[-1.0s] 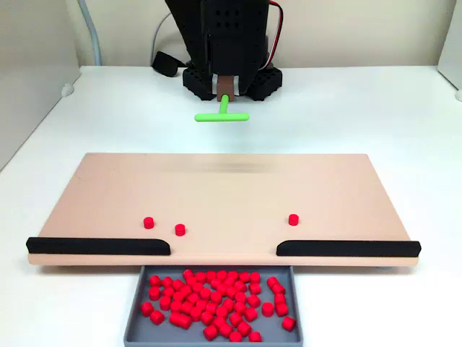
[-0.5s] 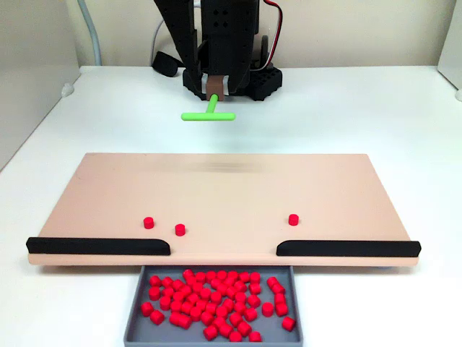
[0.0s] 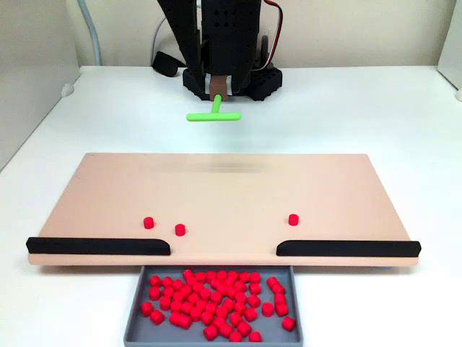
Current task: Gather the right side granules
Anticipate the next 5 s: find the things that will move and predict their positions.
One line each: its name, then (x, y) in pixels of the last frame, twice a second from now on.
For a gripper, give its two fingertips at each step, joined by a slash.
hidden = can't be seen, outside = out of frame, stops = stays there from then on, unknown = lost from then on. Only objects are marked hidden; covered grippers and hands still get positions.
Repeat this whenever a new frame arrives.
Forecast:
green T-shaped pusher with brown handle block: (216, 100) (224, 100) (226, 100) (228, 103) (222, 108) (189, 115) (145, 132) (116, 169) (111, 201) (118, 209) (142, 214)
red cylindrical granule: (149, 223) (149, 223) (149, 223) (149, 223) (149, 223) (149, 223) (149, 223) (149, 223) (149, 223) (152, 223) (180, 226)
gripper: (207, 87)/(217, 87) (216, 86)/(227, 87) (218, 86)/(228, 87) (218, 89)/(229, 90) (213, 93)/(223, 93) (167, 96)/(175, 93) (112, 126)/(119, 121) (73, 165)/(80, 159) (71, 198)/(78, 191) (79, 213)/(87, 205) (107, 222)/(113, 213)

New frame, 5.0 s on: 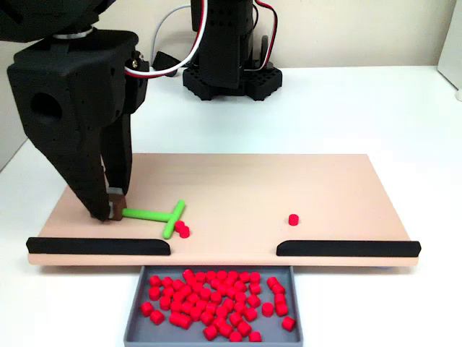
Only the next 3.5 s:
green T-shaped pusher with brown handle block: (142, 214) (165, 218) (173, 201) (166, 155) (233, 92) (230, 85) (220, 89) (209, 96)
red cylindrical granule: (180, 226) (208, 228) (221, 228) stops
red cylindrical granule: (184, 232) (208, 234) (220, 235) stops
gripper: (107, 222)/(113, 213) (137, 228)/(141, 220) (148, 230)/(152, 221) (117, 173)/(127, 167) (210, 78)/(221, 78) (224, 73)/(236, 73) (207, 74)/(219, 75) (197, 81)/(209, 82)

